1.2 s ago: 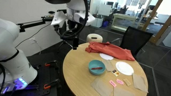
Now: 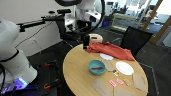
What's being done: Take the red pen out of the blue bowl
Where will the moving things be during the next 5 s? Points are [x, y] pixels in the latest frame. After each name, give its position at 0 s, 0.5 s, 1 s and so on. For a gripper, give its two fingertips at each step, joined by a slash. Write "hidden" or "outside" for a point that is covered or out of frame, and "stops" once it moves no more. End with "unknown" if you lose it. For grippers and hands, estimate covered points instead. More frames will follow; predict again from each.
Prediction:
gripper: [85, 49]/[82, 41] [95, 55]/[90, 48] [99, 61]/[94, 54] [99, 63]/[94, 56] [98, 63]/[94, 56] [99, 65]/[95, 58] [100, 68]/[96, 62] [101, 71]/[97, 65] [100, 72]/[97, 66] [99, 71]/[98, 69] [99, 70]/[99, 69]

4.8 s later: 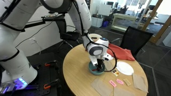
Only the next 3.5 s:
red pen: [97, 69] [96, 65] [95, 57] [87, 51] [81, 53] [81, 57] [83, 62] [83, 63]
gripper: [99, 71]/[98, 70] [100, 67]/[100, 66] [98, 58]/[98, 57] [90, 52]/[89, 51] [83, 54]/[83, 53] [82, 57]/[81, 56] [84, 57]/[80, 55] [85, 57]/[79, 55]

